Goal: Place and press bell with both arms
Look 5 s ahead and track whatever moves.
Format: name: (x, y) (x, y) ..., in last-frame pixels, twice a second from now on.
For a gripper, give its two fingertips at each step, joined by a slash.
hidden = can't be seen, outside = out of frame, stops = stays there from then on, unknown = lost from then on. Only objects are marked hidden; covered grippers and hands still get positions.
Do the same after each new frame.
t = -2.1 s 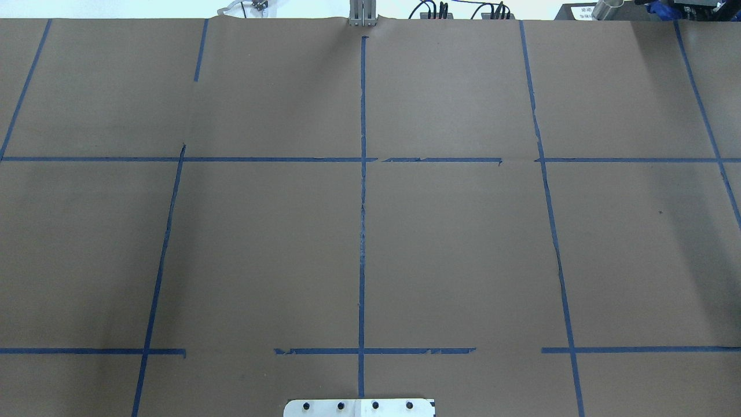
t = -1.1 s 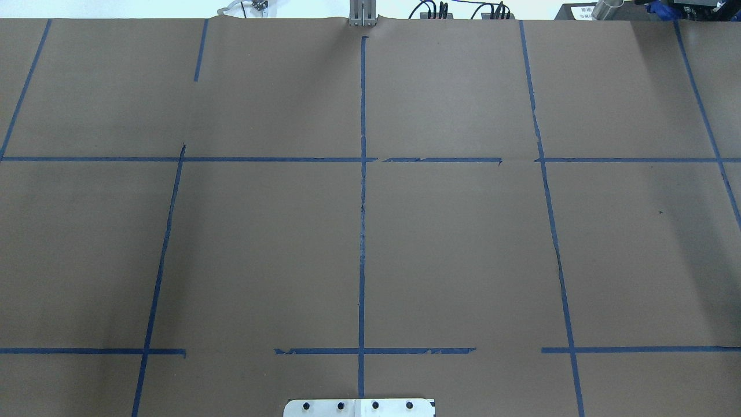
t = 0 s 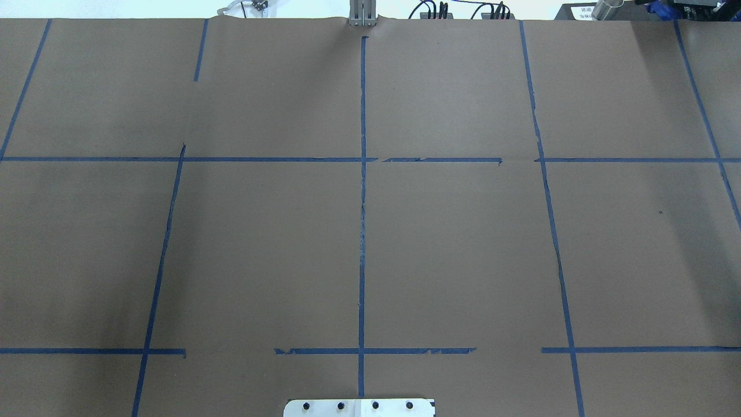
robot's left gripper: outside outside outside outside outside outside outside outside outside outside (25, 298)/(48, 303)

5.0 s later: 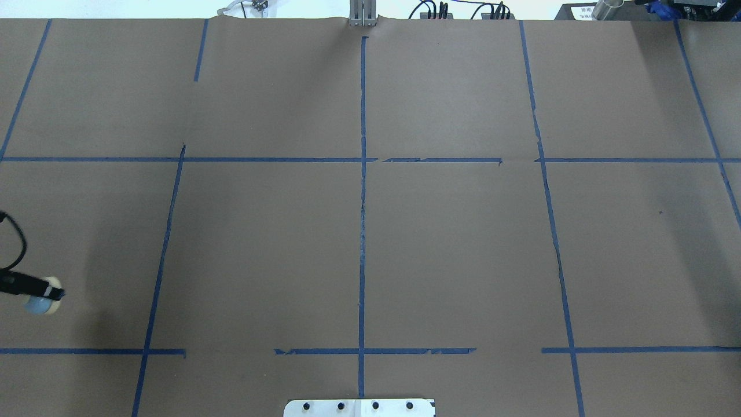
blue bell with cream button: (44, 297) (164, 222) (275, 198) (314, 202) (352, 205) (359, 206) stops
robot's left gripper: (34, 293)/(57, 296) (154, 216)/(181, 215) (263, 197)/(294, 192) (330, 194)/(360, 190) (345, 203)/(374, 202) (343, 204)/(372, 203) (347, 201)/(375, 200) (347, 202)/(378, 201) (352, 184)/(394, 182) (326, 160)/(368, 156) (201, 150)/(246, 151)
robot's right gripper: outside outside outside outside outside outside outside outside outside outside (722, 157)/outside

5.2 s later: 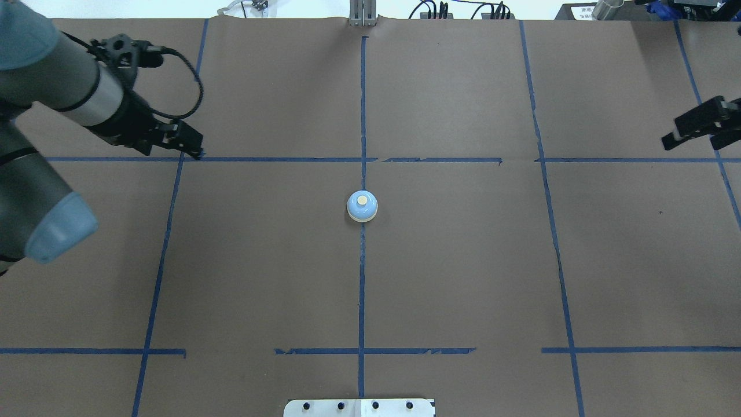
robot's left gripper: (151, 149)/(197, 154) (45, 152)/(93, 161) (3, 170)/(53, 177) outside/(39, 188) outside/(34, 190) outside/(33, 190) outside/(32, 191) outside/(21, 197) outside outside outside
robot's right gripper: (665, 144)/(710, 144) (484, 164)/(527, 170) (411, 193)/(415, 194) (366, 190)/(366, 190) (361, 195)/(361, 195) (362, 202)/(362, 202) (374, 187)/(374, 187) (473, 152)/(473, 152) (626, 129)/(626, 129) outside outside

